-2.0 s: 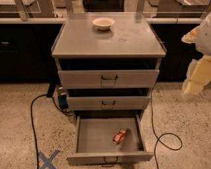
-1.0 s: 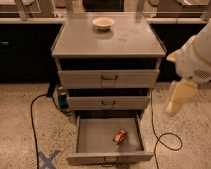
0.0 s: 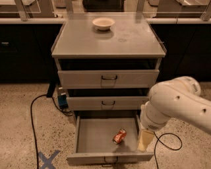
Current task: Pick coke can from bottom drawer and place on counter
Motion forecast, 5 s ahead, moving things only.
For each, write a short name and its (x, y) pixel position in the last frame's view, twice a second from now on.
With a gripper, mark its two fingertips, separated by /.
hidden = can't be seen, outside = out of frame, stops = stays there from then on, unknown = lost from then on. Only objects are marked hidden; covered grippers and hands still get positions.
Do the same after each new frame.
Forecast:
robot gripper: (140, 151)/(142, 107) (136, 152)/(139, 113) (132, 152)/(135, 113) (127, 148)/(128, 112) (121, 143)/(121, 111) (118, 141)/(116, 110) (116, 142)/(115, 112) (114, 144)/(113, 116) (111, 146)/(110, 120) (111, 148)/(110, 124) (116, 148)/(115, 124)

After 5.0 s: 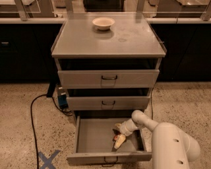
red coke can: (120, 136) (120, 136) (120, 136) (119, 137) (118, 138) (119, 139) (120, 141) stops
robot gripper: (116, 148)/(115, 124) (118, 147)/(118, 125) (118, 147)/(118, 125) (118, 148)/(117, 127) (117, 148)/(115, 130) (116, 146)/(114, 133) (115, 144)/(114, 137) (115, 144)/(114, 137) (115, 144)/(113, 136) (117, 149)/(117, 128) (118, 149)/(117, 128)

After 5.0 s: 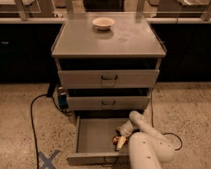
red coke can: (121, 140) (121, 140) (121, 140) (121, 140) (121, 140) (121, 141) (120, 143) (119, 139) (117, 130) (116, 119) (118, 114)
robot gripper: (118, 149)/(117, 128) (119, 147)/(120, 126) (120, 145)/(123, 124) (119, 147)/(122, 126) (117, 150)/(120, 129) (116, 150)/(119, 132) (115, 147)/(116, 137) (115, 142)/(115, 133) (113, 133)/(112, 123) (111, 123)/(111, 113) (113, 118)/(113, 107)

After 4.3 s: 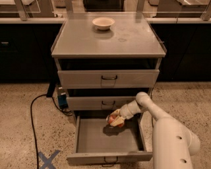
red coke can: (115, 121) (118, 116) (120, 110) (122, 104) (125, 94) (122, 88) (121, 85) (120, 82) (115, 71) (114, 59) (115, 57)
robot gripper: (111, 125)/(110, 115) (113, 120)/(113, 109) (115, 115)/(115, 103) (117, 108)/(117, 96) (119, 99)/(119, 86) (117, 93)/(117, 80) (116, 90)/(115, 77) (115, 87)/(114, 73) (110, 76)/(109, 63) (110, 65)/(109, 50) (111, 62)/(110, 48)

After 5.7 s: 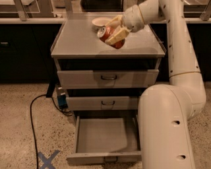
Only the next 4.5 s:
red coke can: (111, 38) (107, 15) (101, 17) (97, 25) (97, 35) (97, 42) (98, 41) (100, 38) stops
robot gripper: (105, 42)/(105, 26) (100, 21)/(101, 3) (94, 23)/(95, 5) (91, 31)/(91, 13) (90, 40)/(91, 24) (91, 46)/(92, 31) (91, 45)/(93, 31) (93, 43)/(96, 30) stops

